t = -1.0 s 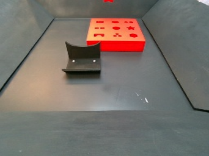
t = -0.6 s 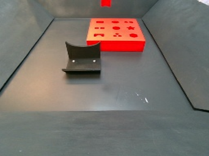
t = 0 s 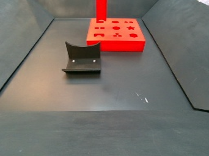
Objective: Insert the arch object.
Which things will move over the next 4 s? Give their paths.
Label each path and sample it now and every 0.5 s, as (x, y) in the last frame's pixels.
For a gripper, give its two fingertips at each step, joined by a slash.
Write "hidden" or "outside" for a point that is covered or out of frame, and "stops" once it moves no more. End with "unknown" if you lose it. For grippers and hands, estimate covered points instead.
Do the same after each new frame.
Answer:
red arch peg: (101, 10) (100, 12) (99, 15) (99, 17) (99, 18) (99, 18) (98, 19) (98, 19) (99, 24)
robot gripper: outside outside outside outside (91, 4)/(105, 4) (91, 3)/(105, 3) (91, 5)/(105, 5) (91, 7)/(104, 7) (92, 18)/(105, 18)

